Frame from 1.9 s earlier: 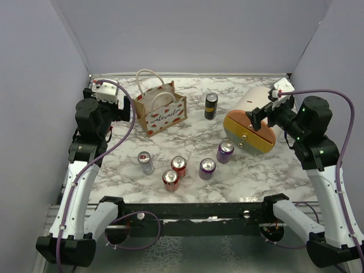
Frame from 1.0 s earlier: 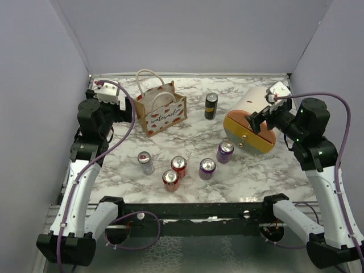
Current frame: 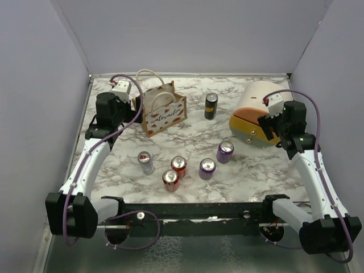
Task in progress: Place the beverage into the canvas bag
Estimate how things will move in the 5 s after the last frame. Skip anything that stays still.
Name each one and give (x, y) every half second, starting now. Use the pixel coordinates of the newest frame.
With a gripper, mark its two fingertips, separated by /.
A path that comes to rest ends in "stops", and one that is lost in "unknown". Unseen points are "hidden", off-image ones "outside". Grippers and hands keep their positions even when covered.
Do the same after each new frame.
watermelon canvas bag: (161, 109) (161, 109) (160, 111) (161, 122) (165, 121) stops
slim silver can: (146, 163) (146, 163) (146, 163) (146, 163) (146, 163) (146, 163) (146, 163) (145, 161) (144, 152) (143, 142) (143, 122)
robot's left gripper: (122, 107)/(143, 110) (133, 104)/(148, 105) (145, 112)/(146, 112) (146, 123)/(146, 123) (151, 119)/(153, 121) (133, 108)/(148, 121) (135, 144)/(143, 163) (142, 155)/(147, 172) (146, 155)/(149, 165) (143, 137)/(148, 149) (133, 109)/(142, 120)
robot's right gripper: (271, 128)/(294, 118) (271, 121)/(294, 110) (248, 117)/(266, 103) (231, 120)/(243, 103) (221, 124)/(231, 107) (219, 126)/(228, 108) (219, 128)/(228, 110) (220, 131)/(229, 113) stops

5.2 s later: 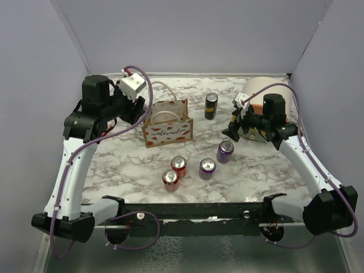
slim silver can: (143, 111) (149, 102) (159, 106) (161, 110) (163, 114) hidden hidden hidden hidden hidden hidden
robot's left gripper: (133, 101)/(144, 110) (138, 93)/(149, 99) (150, 97)/(160, 103) (156, 101)/(165, 106) (155, 104)/(163, 109) (148, 107)/(157, 114) (150, 111)/(158, 118) (151, 114)/(159, 120) stops
robot's right gripper: (222, 131)/(232, 113) (220, 130)/(230, 113) (196, 112)/(204, 99) (180, 113)/(190, 104) (183, 113)/(190, 108) (188, 113)/(190, 111) (189, 112)/(189, 112) (188, 114)/(189, 113) (185, 115)/(187, 113) stops

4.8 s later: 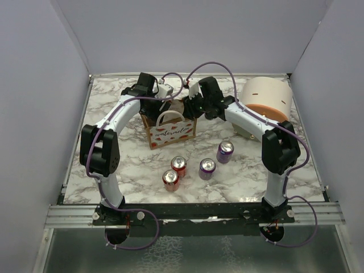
red soda can: (171, 180) (171, 180) (171, 180) (171, 180) (171, 180) (171, 180) (172, 180) (172, 180) (158, 167) (143, 148) (136, 115)
robot's left gripper: (150, 114)/(161, 121) (149, 112)/(162, 120) (149, 103)/(162, 111) (133, 92)/(153, 105) (147, 136)/(154, 156) (159, 164)/(157, 184) (170, 167)/(167, 186) (173, 173)/(171, 192) (166, 172)/(165, 187) (138, 142)/(145, 157) (126, 110)/(139, 121)
robot's right gripper: (183, 116)/(187, 112) (182, 116)/(187, 112) (180, 111)/(186, 105) (185, 107)/(197, 93) (205, 129)/(216, 110) (222, 129)/(235, 110) (226, 129)/(238, 112) (226, 129)/(238, 112) (226, 130)/(237, 113) (219, 126)/(229, 109) (192, 128)/(195, 108)

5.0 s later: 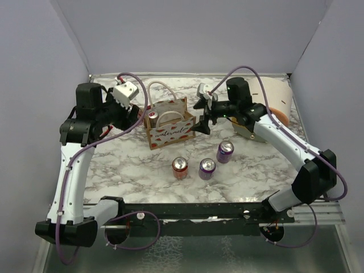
red soda can: (135, 115) (143, 109) (154, 107) (167, 112) (172, 117) (169, 121) hidden hidden hidden hidden (163, 129)
robot's left gripper: (126, 109)/(139, 119) (131, 101)/(144, 108) (145, 100)/(157, 107) (164, 105)/(173, 114) (168, 110)/(176, 120) (165, 112)/(172, 123) (165, 120)/(169, 132) (166, 124)/(167, 136) (166, 125)/(166, 137) (166, 123)/(167, 137) (168, 119)/(170, 134)
robot's right gripper: (190, 128)/(193, 108) (171, 128)/(170, 112) (176, 140)/(175, 132) (179, 144)/(178, 139) (180, 144)/(179, 140) (180, 145)/(179, 142) (180, 144)/(179, 143) stops

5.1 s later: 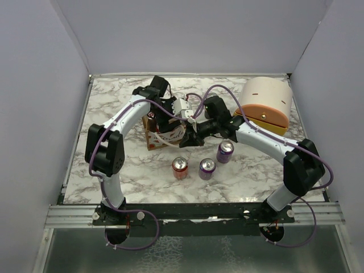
robot's left gripper: (169, 118)/(172, 132) (171, 122)/(173, 130) (166, 127)/(167, 132) (167, 128)/(169, 135) (166, 128)/(168, 135) (167, 119)/(170, 129) (159, 97)/(169, 114) (158, 124)/(163, 146) (167, 156)/(165, 175) (180, 156)/(176, 175) (184, 161)/(181, 175)
robot's right gripper: (179, 146)/(179, 145) (179, 145)/(178, 144) (179, 145)/(179, 144) (179, 145)/(179, 144) (179, 145)/(179, 144) (178, 145)/(178, 142) (179, 147)/(177, 134) (184, 141)/(183, 123) (206, 126)/(211, 107) stops

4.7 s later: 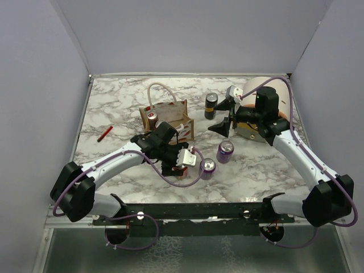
red soda can: (180, 168) (177, 170) (157, 162) (135, 143) (149, 120) (165, 109) (172, 114) (169, 117) hidden hidden hidden
robot's left gripper: (183, 158)/(179, 176) (182, 163)/(178, 177) (157, 149)/(157, 166) (130, 130)/(139, 144) (137, 97)/(148, 108) (164, 97)/(173, 108) (167, 103)/(175, 113) (164, 109)/(171, 120) (163, 112)/(170, 123) stops
robot's right gripper: (209, 127)/(214, 108) (208, 127)/(213, 109) (193, 131)/(194, 114) (176, 139)/(174, 131) (179, 147)/(178, 142) (179, 148)/(178, 144) (180, 150)/(180, 146) stops

